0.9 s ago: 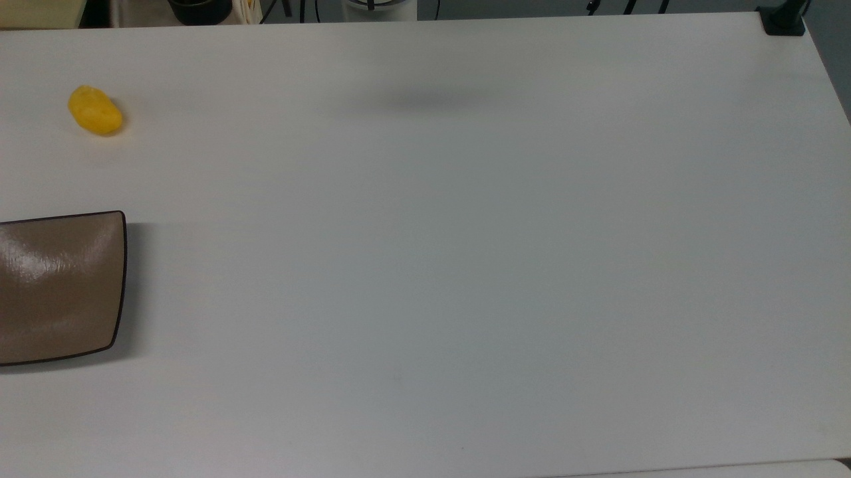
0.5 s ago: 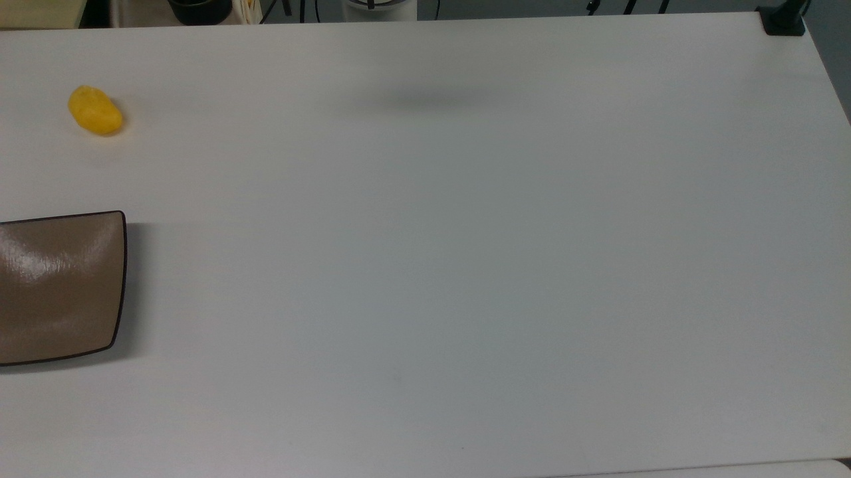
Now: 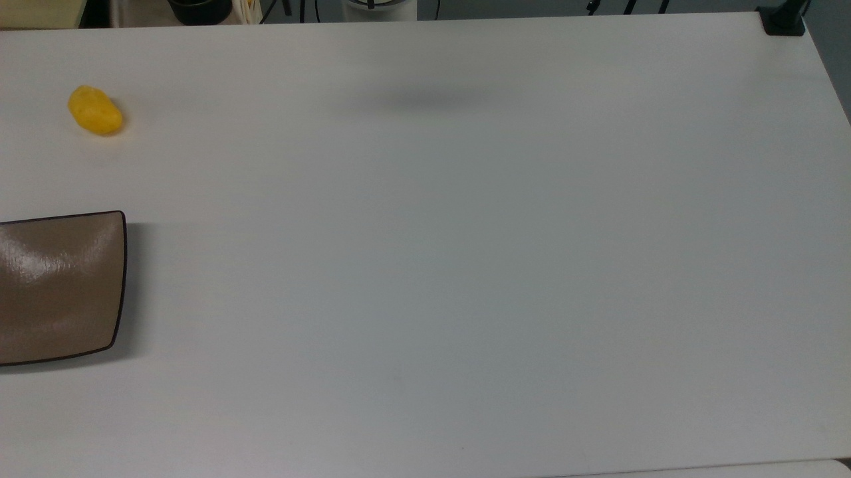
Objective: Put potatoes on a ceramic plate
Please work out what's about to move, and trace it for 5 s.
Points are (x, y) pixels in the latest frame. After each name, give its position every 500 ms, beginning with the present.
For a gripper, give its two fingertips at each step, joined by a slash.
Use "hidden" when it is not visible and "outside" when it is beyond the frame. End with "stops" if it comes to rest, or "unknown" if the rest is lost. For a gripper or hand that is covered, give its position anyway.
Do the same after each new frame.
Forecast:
gripper: (291, 10)/(366, 4) (291, 6)/outside (284, 4)/outside (252, 3)/outside outside (52, 6)/outside (46, 60)/(112, 43) (76, 98)/(133, 77) (70, 115)/(125, 96) (65, 124)/(119, 105) (79, 128)/(115, 115)

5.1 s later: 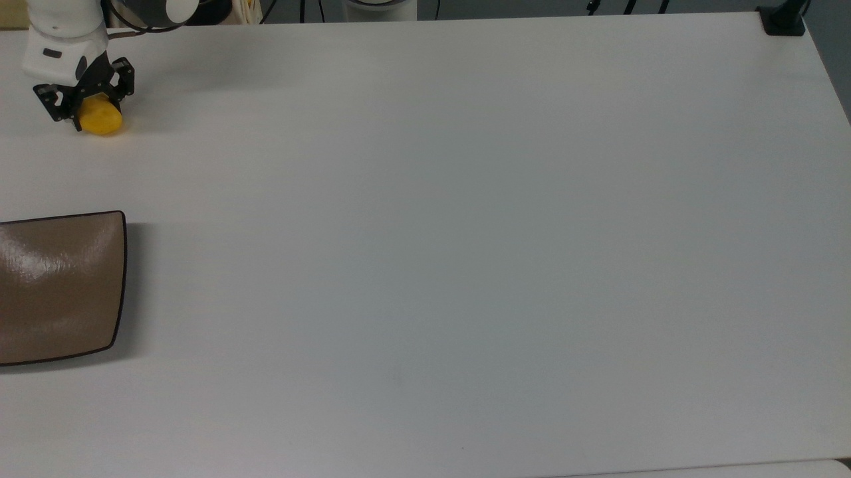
yellow potato: (97, 112) (84, 84) (52, 58) (40, 100) (3, 177) (22, 242) (44, 279) (46, 291) (55, 284) stops
gripper: (79, 127)/(115, 115) (68, 100)/(107, 88) (35, 70)/(82, 65) (23, 113)/(71, 115) outside/(23, 191) outside/(44, 260) (22, 286)/(68, 295) (7, 279)/(74, 293) outside/(68, 222) (82, 21)/(155, 13) outside

